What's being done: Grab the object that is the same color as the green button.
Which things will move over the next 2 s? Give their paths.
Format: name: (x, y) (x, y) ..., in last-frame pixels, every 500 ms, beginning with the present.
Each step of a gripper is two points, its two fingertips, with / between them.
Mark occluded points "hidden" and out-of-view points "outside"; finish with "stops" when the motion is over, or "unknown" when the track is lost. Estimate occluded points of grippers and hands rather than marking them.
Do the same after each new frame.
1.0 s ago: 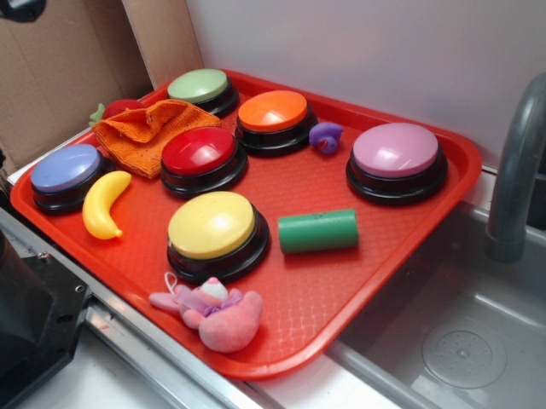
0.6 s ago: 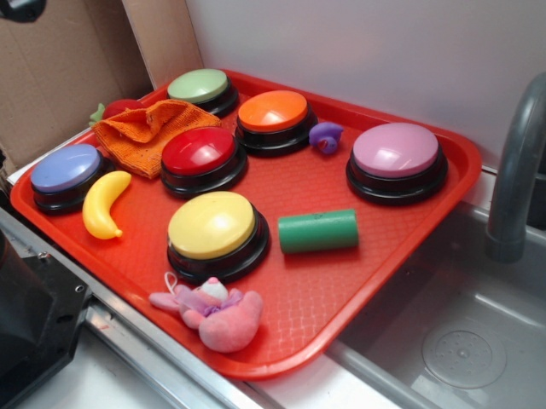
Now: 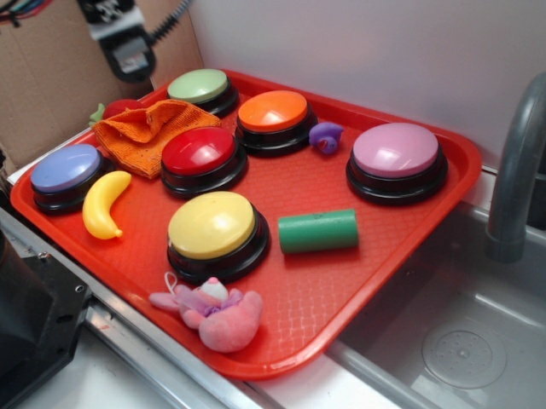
black robot gripper: (136, 80)/(141, 44) (256, 171)/(255, 120) (311, 254)/(308, 189) (322, 281)/(319, 213) (325, 280)/(322, 218)

